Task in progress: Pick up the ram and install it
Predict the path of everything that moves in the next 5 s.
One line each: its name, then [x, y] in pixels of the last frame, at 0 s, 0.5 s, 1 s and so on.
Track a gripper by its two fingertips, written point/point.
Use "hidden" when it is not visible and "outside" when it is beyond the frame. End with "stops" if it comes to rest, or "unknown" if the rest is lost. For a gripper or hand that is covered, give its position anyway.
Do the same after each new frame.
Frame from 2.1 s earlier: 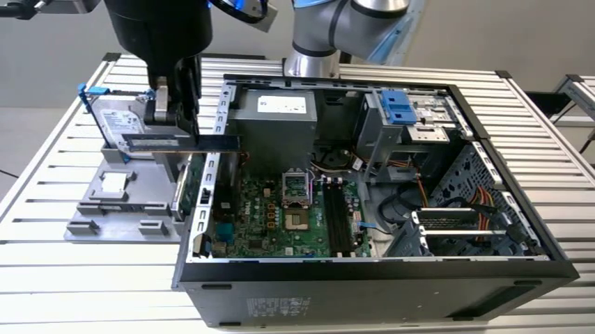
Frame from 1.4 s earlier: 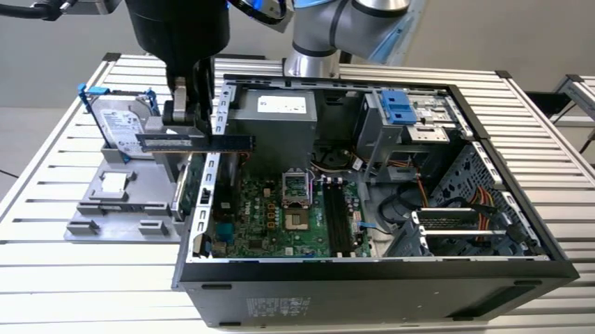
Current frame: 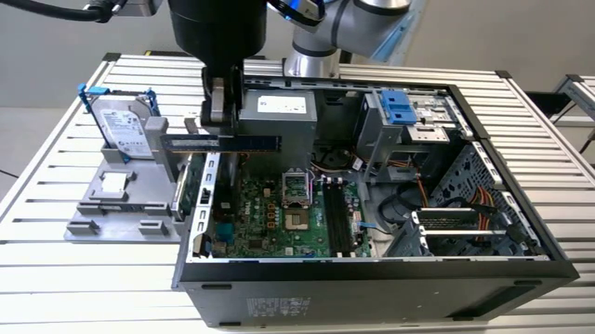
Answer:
RAM stick: [221, 144] [232, 144] [242, 144] [251, 144] [260, 144] [270, 144] [279, 144] [288, 144] [296, 144] [304, 144] [312, 144]
gripper: [232, 143]/[232, 143] [241, 143]/[241, 143] [250, 143]/[250, 143] [259, 143]/[259, 143] [269, 143]/[269, 143] [279, 143]/[279, 143] [288, 143]/[288, 143] [297, 144]/[297, 144] [305, 144]/[305, 144] [313, 144]/[313, 144] [319, 144]/[319, 144]

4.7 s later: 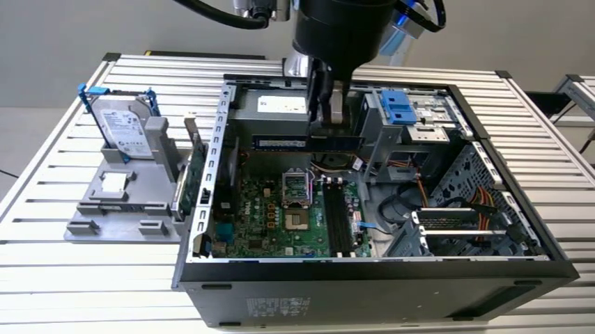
RAM stick: [308, 144] [315, 144] [323, 144] [331, 144] [340, 144] [346, 144] [351, 144] [351, 144] [351, 142] [351, 138] [352, 133]
gripper: [316, 144]/[316, 144] [322, 144]/[322, 144] [330, 144]/[330, 144] [339, 144]/[339, 144] [348, 144]/[348, 144] [354, 144]/[354, 144] [357, 144]/[357, 144] [357, 144]/[357, 144] [357, 141]/[357, 141] [357, 136]/[357, 136] [357, 131]/[357, 131]

